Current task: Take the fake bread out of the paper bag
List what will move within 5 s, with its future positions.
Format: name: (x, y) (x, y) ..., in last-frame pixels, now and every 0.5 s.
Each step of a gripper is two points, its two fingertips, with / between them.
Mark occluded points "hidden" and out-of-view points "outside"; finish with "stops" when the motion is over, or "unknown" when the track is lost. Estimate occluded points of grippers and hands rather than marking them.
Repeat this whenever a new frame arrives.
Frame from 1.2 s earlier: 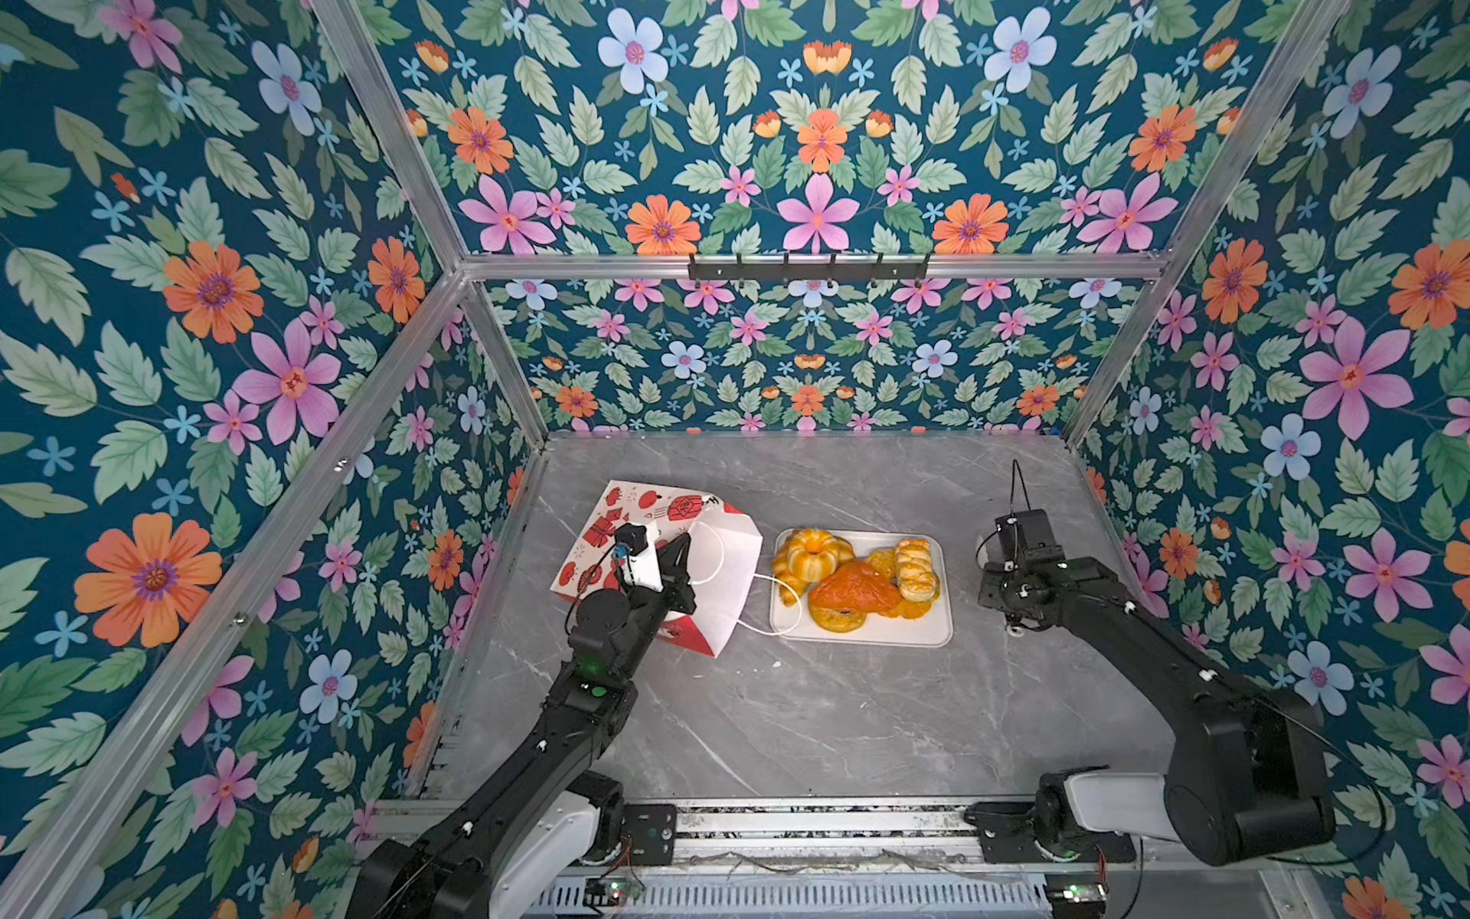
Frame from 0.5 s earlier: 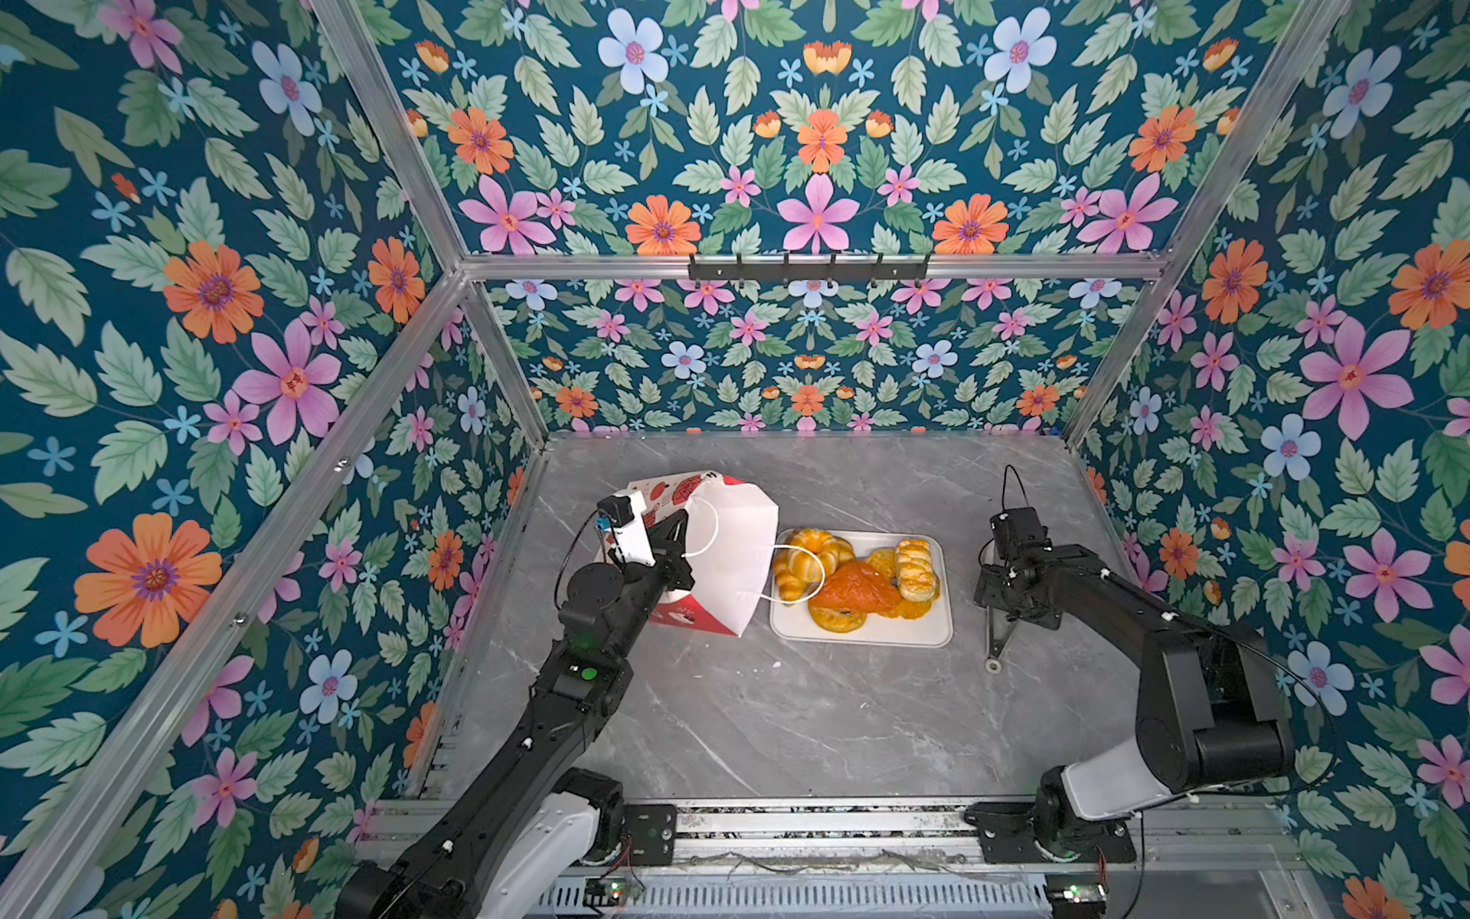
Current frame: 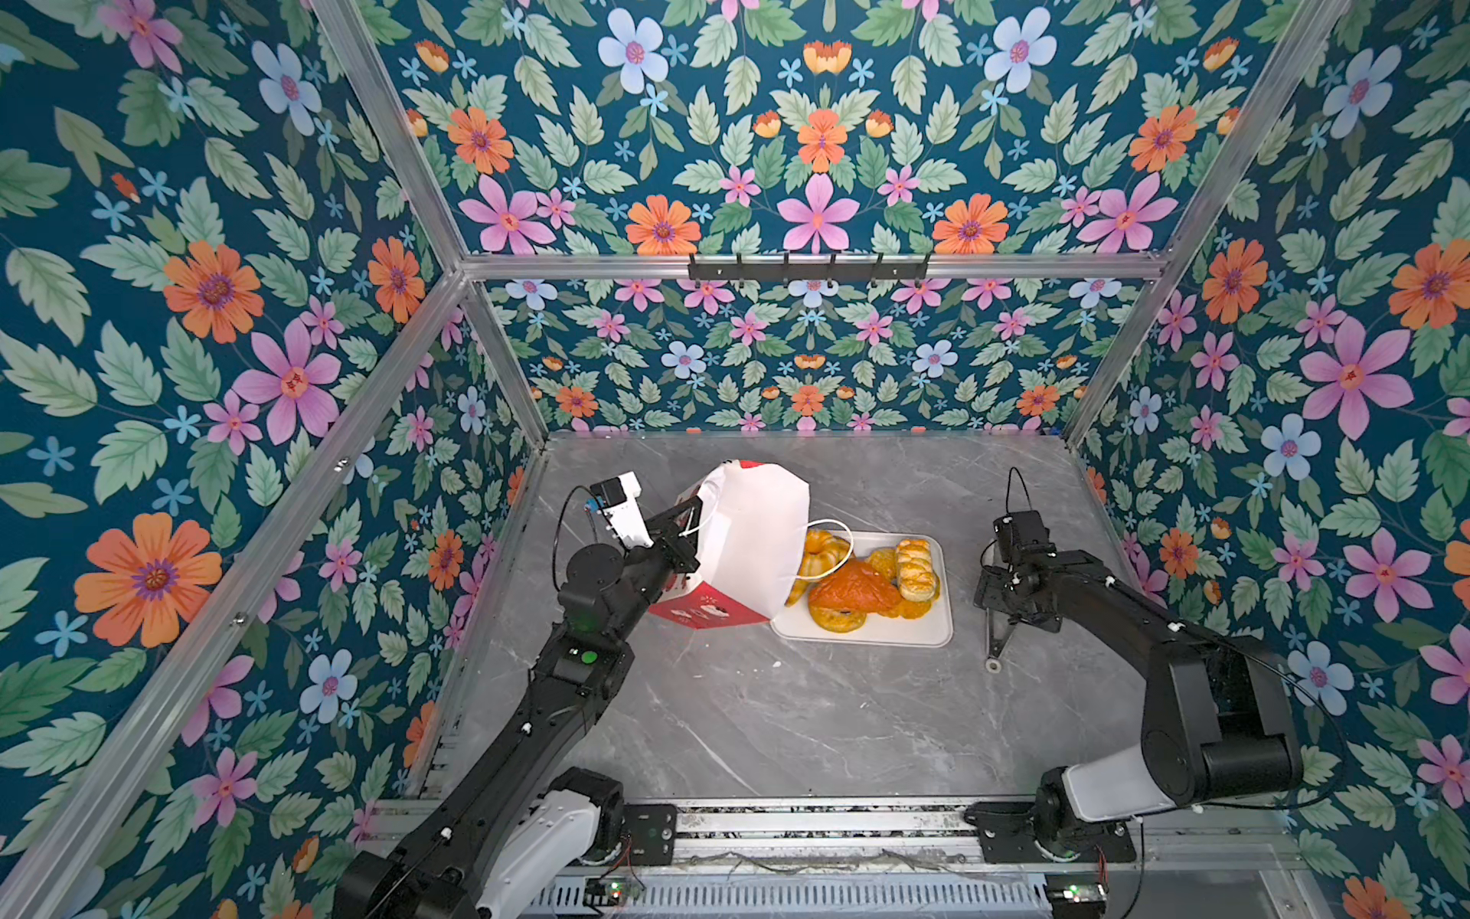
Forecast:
red and white paper bag: (728, 547) (749, 535) (737, 533) (725, 531) (712, 528) (697, 530) (681, 536) stops
robot's left gripper: (698, 500)/(698, 500) (706, 484)/(707, 483) (697, 483)/(697, 482) (686, 476)/(687, 473) (660, 478)/(663, 471) (642, 497)/(649, 480) (630, 524)/(647, 497) (620, 529)/(650, 502) (607, 517)/(647, 497) (513, 554)/(575, 523) (531, 629)/(585, 596)

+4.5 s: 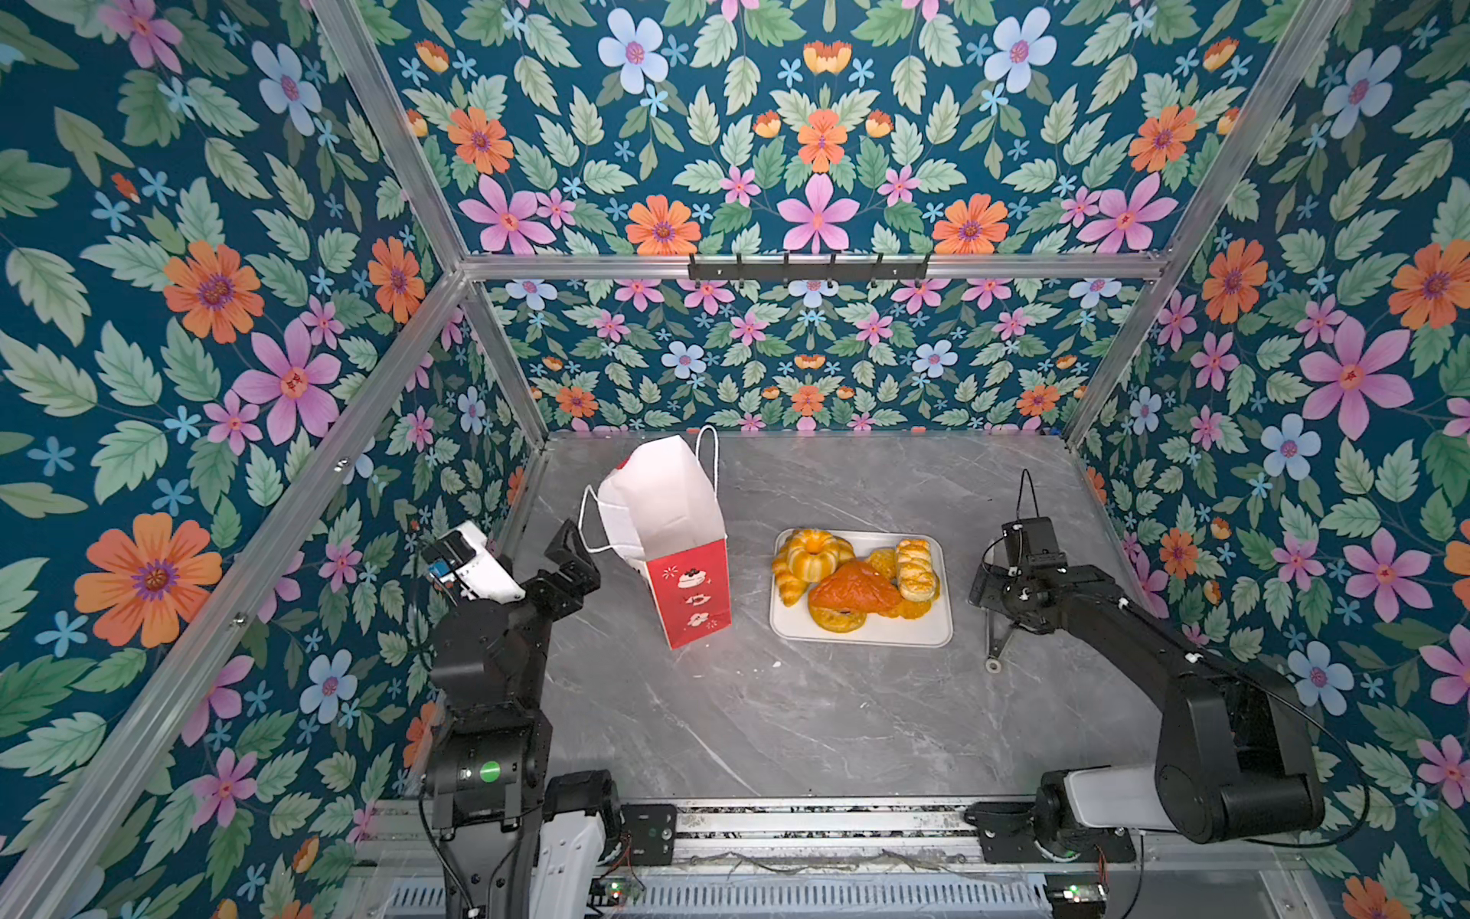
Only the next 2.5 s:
robot's left gripper: (513, 554)/(575, 523) (531, 629)/(585, 596) (554, 582)/(609, 564) (574, 562)/(629, 553) stops
robot's right gripper: (979, 592)/(1028, 610) (988, 585)/(1036, 604) (995, 583)/(1042, 600) (1005, 575)/(1054, 589) (995, 569)/(1042, 578) (996, 561)/(1045, 571)

